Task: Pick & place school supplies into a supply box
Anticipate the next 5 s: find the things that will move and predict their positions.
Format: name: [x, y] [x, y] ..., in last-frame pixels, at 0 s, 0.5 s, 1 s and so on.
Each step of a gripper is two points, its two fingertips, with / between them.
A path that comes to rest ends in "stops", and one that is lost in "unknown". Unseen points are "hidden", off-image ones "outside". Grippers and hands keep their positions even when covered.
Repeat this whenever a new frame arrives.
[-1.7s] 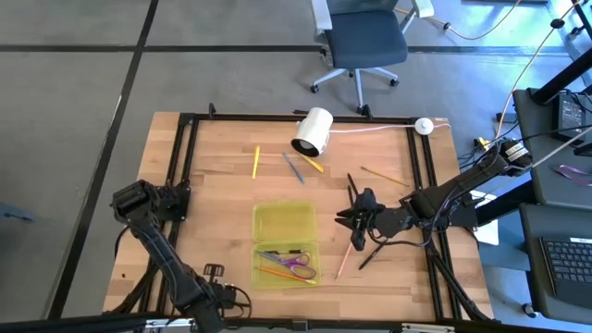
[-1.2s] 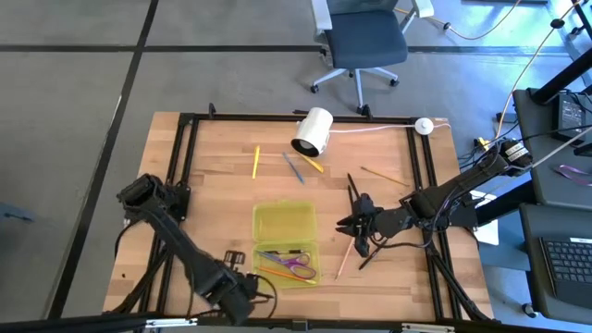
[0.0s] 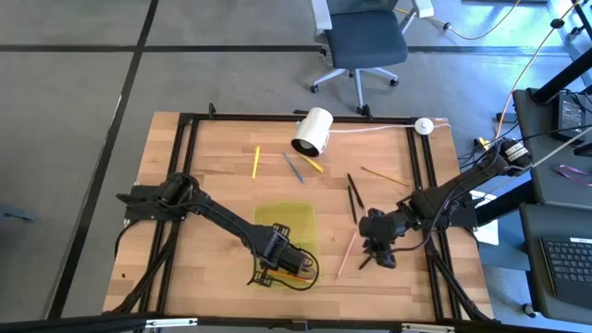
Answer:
robot's left gripper: [276, 257]/[275, 259] [277, 257]/[276, 261] [277, 256]/[275, 265] [278, 257]/[279, 266] [279, 265]/[279, 274] [280, 268]/[280, 277] [277, 265]/[276, 274] [264, 257]/[264, 266] [255, 249]/[255, 258] [246, 247]/[246, 257] [245, 247]/[245, 257]
robot's right gripper: [364, 253]/[363, 249] [370, 266]/[370, 264] [369, 269]/[367, 265] [362, 269]/[358, 258] [365, 268]/[360, 260] [365, 264]/[360, 256] [363, 261]/[362, 259] [360, 262]/[359, 260] [327, 262]/[327, 260] [280, 251]/[280, 249] [280, 262]/[280, 260]

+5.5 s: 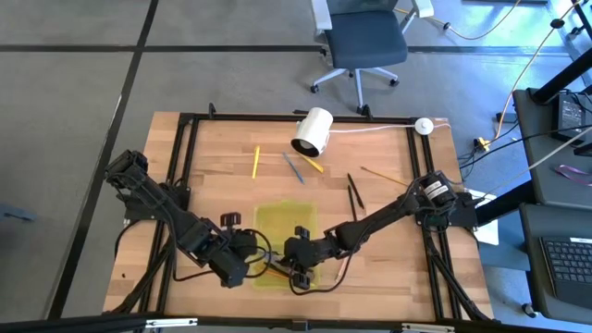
robot's left gripper: [247, 245]/[247, 255] [254, 231]/[257, 240] [256, 181]/[263, 186] [256, 146]/[263, 149] [250, 145]/[257, 148] [251, 144]/[262, 147] [253, 155]/[262, 158] [256, 156]/[260, 158] [254, 155]/[256, 156] [269, 172]/[271, 173] [290, 229]/[290, 232]
robot's right gripper: [281, 264]/[281, 262] [288, 265]/[289, 259] [333, 255]/[333, 249] [347, 231]/[347, 225] [344, 215]/[346, 210] [343, 208]/[344, 203] [343, 208]/[345, 204] [344, 208]/[345, 204] [345, 212]/[347, 207] [353, 212]/[355, 207] [358, 213]/[361, 209]

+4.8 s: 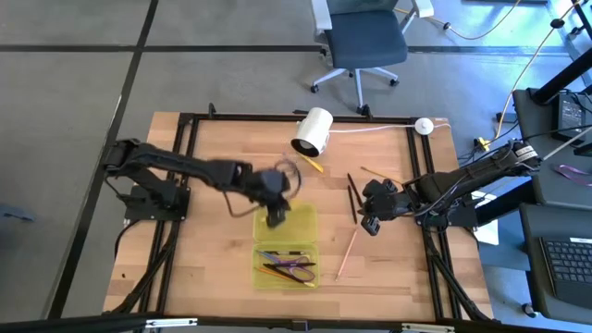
robot's left gripper: [289, 207]/[290, 208] [292, 251]/[292, 253] [293, 255]/[293, 257] [293, 254]/[294, 256] [293, 252]/[294, 260] [299, 240]/[300, 249] stops
robot's right gripper: [358, 211]/[360, 207] [358, 214]/[360, 209] [358, 214]/[360, 209] [358, 214]/[360, 210] [354, 215]/[357, 211] [353, 215]/[357, 212] [351, 219]/[355, 215] [355, 242]/[355, 229] [349, 255]/[344, 244] [347, 264]/[340, 254] [343, 259]/[341, 256]

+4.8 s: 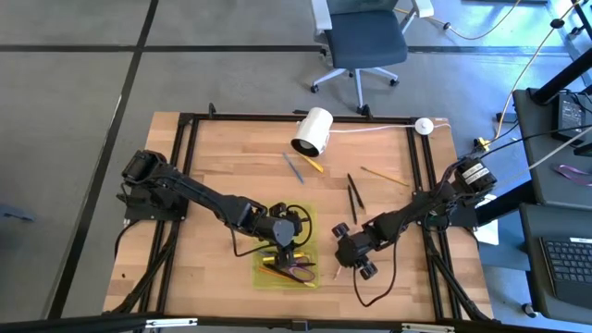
robot's right gripper: [345, 262]/[341, 256] [341, 257]/[341, 257] [340, 260]/[340, 257] [339, 261]/[340, 259] [339, 264]/[340, 261] [339, 268]/[340, 258] [341, 266]/[343, 255] [355, 268]/[358, 257] [362, 266]/[365, 255] [360, 264]/[362, 253] [359, 260]/[360, 254]

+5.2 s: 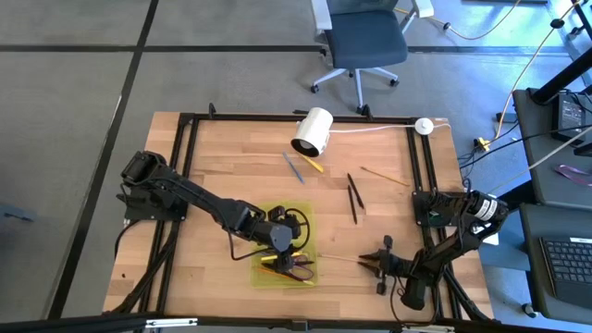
pink pencil: [343, 259] [343, 257] [344, 258] [347, 259] [349, 258] [350, 256] [351, 253] [337, 262] [315, 263] [293, 263] [284, 262]
robot's left gripper: [298, 239]/[299, 249] [298, 239]/[299, 248] [298, 239]/[299, 248] [298, 239]/[299, 248] [298, 239]/[299, 249] [298, 239]/[299, 249] [298, 239]/[299, 249] [284, 249]/[285, 259] [259, 237]/[263, 246] stops
robot's right gripper: [359, 259]/[360, 255] [358, 259]/[358, 258] [359, 263]/[359, 262] [363, 263]/[363, 263] [364, 261]/[364, 261] [363, 259]/[363, 259] [363, 256]/[363, 256] [350, 264]/[350, 263] [319, 259]/[319, 258] [298, 263]/[298, 262] [298, 262]/[298, 261]

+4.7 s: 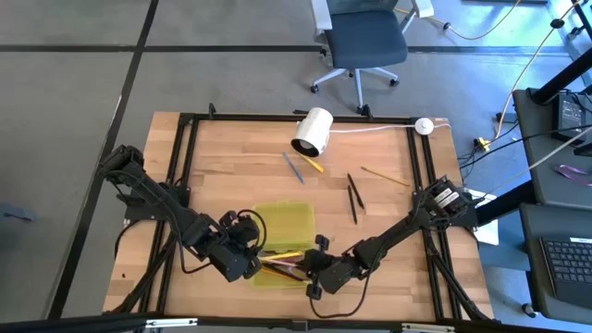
robot's left gripper: [257, 238]/[262, 247] [258, 238]/[262, 247] [258, 238]/[262, 247] [258, 238]/[262, 247] [259, 237]/[263, 246] [273, 222]/[277, 232] [289, 187]/[289, 196] [300, 175]/[297, 182] [300, 176]/[297, 183] [302, 180]/[297, 191] [306, 178]/[301, 188]
robot's right gripper: [295, 266]/[295, 265] [298, 262]/[298, 261] [297, 263]/[299, 260] [294, 280]/[295, 273] [295, 277]/[296, 270] [325, 250]/[326, 242] [330, 225]/[332, 219] [330, 220]/[332, 214] stops

